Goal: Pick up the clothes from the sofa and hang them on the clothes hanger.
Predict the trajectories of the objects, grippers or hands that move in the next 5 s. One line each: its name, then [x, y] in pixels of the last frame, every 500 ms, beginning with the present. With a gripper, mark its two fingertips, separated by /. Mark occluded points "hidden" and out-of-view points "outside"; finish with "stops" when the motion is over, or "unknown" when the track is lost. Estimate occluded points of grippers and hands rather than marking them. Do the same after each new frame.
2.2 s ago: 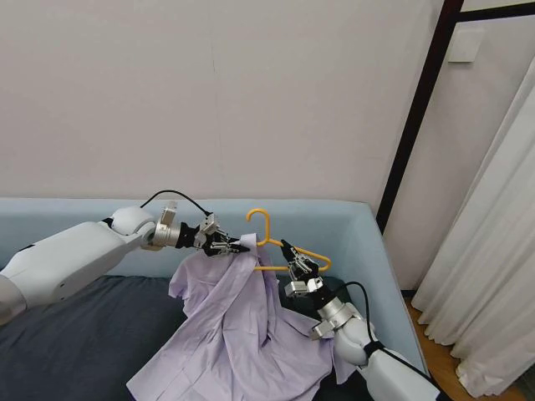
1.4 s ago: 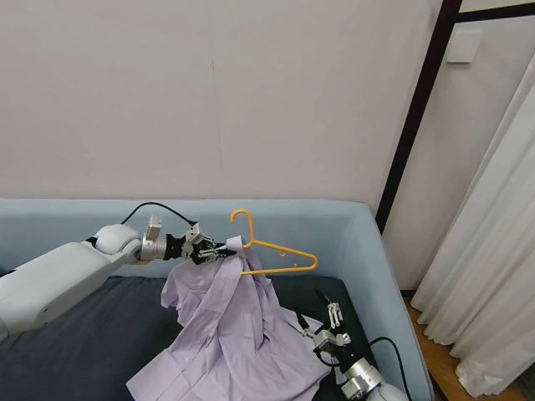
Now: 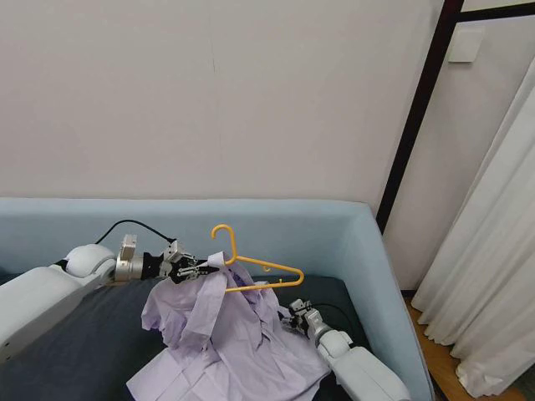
lavender shirt: [229, 343] [228, 345] [229, 345] [231, 340] [235, 323] [234, 311] [236, 302] [243, 281] [247, 249] [253, 234] [263, 230]
orange clothes hanger: [236, 270] [231, 277] [230, 277] [223, 275] [216, 274] [216, 269] [226, 244] [238, 202] [241, 170] [258, 160] [263, 154]
robot's left gripper: [215, 266]/[216, 268] [210, 273]/[210, 276] [211, 273]/[212, 275] [202, 271]/[202, 273] [198, 269]/[199, 271] [190, 264]/[190, 266] [217, 247]/[218, 249] [224, 201]/[225, 203] [214, 168]/[215, 170] [236, 155]/[236, 158] [240, 151]/[241, 153]
robot's right gripper: [297, 300]/[280, 311] [286, 309]/[279, 314] [282, 316]/[282, 316] [301, 282]/[300, 282] [305, 233]/[305, 233] [320, 200]/[320, 200] [303, 199]/[303, 199] [280, 233]/[280, 233] [293, 267]/[293, 267] [336, 275]/[320, 288] [344, 306]/[316, 332]

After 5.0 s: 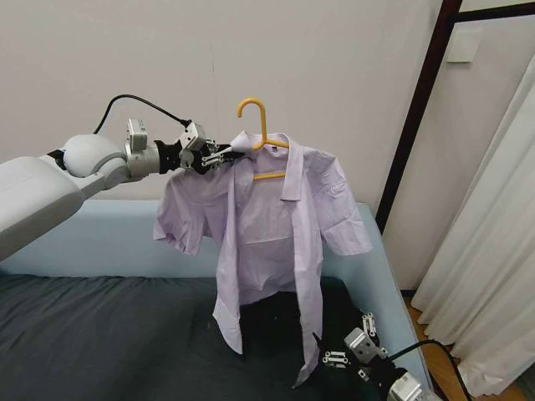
lavender shirt: [263, 230] [281, 240] [299, 251] [313, 257] [318, 257] [322, 259] [328, 260] [329, 255] [324, 249] [309, 249] [319, 253]
orange clothes hanger: [263, 154] [294, 170] [324, 187] [344, 198] [346, 199] [347, 201] [350, 202] [347, 193] [339, 184] [323, 183] [326, 190]
robot's left gripper: [240, 151]/[241, 153] [260, 164]/[261, 167] [288, 184]/[289, 186] [314, 193]/[316, 195] [319, 194]/[321, 197] [315, 197]/[316, 199] [322, 198]/[324, 201] [322, 180]/[323, 183] [312, 176]/[313, 179] [293, 176]/[294, 179] [301, 190]/[302, 192]
robot's right gripper: [344, 306]/[316, 332] [355, 238]/[318, 255] [382, 198]/[341, 209] [396, 197]/[355, 210] [388, 207]/[369, 213] [376, 210]/[376, 210] [360, 205]/[360, 205] [349, 208]/[349, 208] [356, 219]/[338, 234] [380, 199]/[339, 222] [390, 170]/[366, 204]

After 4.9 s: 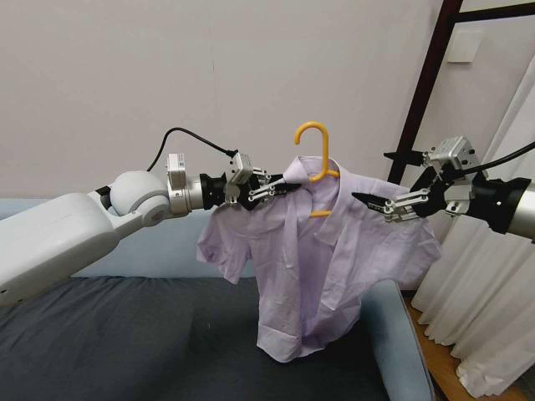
lavender shirt: [316, 249] [333, 271] [341, 278] [347, 277] [356, 274] [373, 271] [389, 274] [397, 278] stops
orange clothes hanger: [324, 186] [336, 203] [337, 210] [336, 204] [342, 195] [358, 183] [377, 179] [387, 181] [390, 183] [393, 184] [397, 185]
robot's left gripper: [297, 185]/[298, 187] [307, 197]/[308, 200] [306, 199]/[307, 202] [304, 195]/[305, 199] [288, 167]/[296, 192] [279, 168]/[297, 207] [288, 184]/[323, 206] [322, 177]/[357, 197] [342, 191]/[360, 200] [349, 196]/[350, 196] [359, 184]/[360, 185]
robot's right gripper: [387, 162]/[360, 196] [390, 195]/[373, 227] [375, 215]/[368, 228] [366, 221]/[365, 223] [374, 208]/[373, 210] [390, 201]/[388, 202] [402, 212]/[400, 212] [418, 206]/[416, 206] [418, 211]/[416, 212] [423, 217]/[420, 217] [427, 213]/[425, 213]

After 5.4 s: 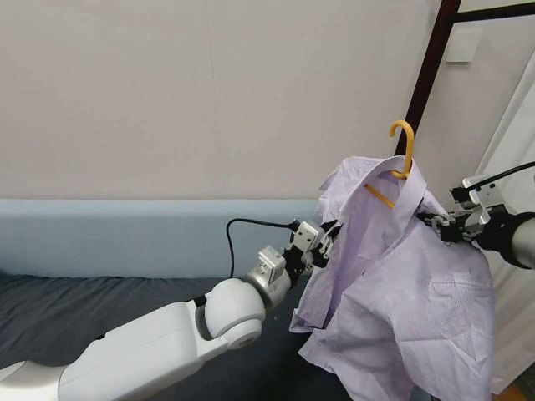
lavender shirt: [400, 280] [393, 275] [410, 247] [418, 216] [425, 184] [428, 163] [425, 156] [426, 163] [425, 165] [420, 165] [418, 164]
orange clothes hanger: [400, 186] [410, 182] [451, 151] [457, 113] [462, 75] [467, 50] [474, 45] [476, 53] [474, 56] [466, 60] [463, 63]
robot's left gripper: [336, 222]/[341, 225] [289, 245]/[313, 258] [236, 271]/[272, 280] [233, 283]/[269, 289] [227, 282]/[263, 288] [221, 274]/[259, 282] [211, 268]/[251, 278] [211, 263]/[252, 272] [209, 266]/[251, 274] [209, 274]/[251, 281] [204, 285]/[244, 288]
robot's right gripper: [425, 214]/[423, 215] [430, 211]/[428, 211] [465, 177]/[463, 177] [493, 150]/[490, 150] [481, 93]/[479, 93] [462, 64]/[460, 64] [475, 66]/[473, 66] [474, 77]/[473, 77] [475, 76]/[469, 76] [482, 67]/[451, 68] [471, 125]/[427, 128]

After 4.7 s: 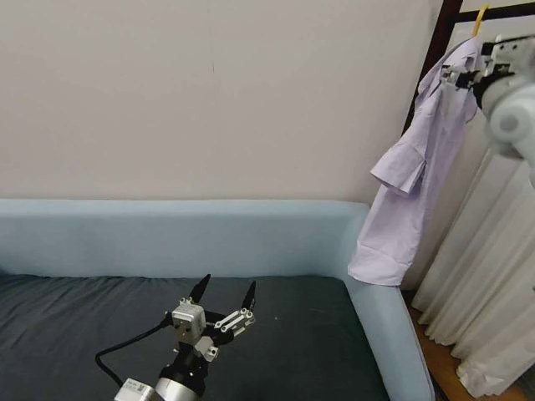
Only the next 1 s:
robot's left gripper: [209, 277]/[251, 283] [199, 298]/[237, 299] [194, 331]/[232, 331]
robot's right gripper: [487, 65]/[446, 65] [482, 177]/[436, 178] [459, 329]/[408, 326]

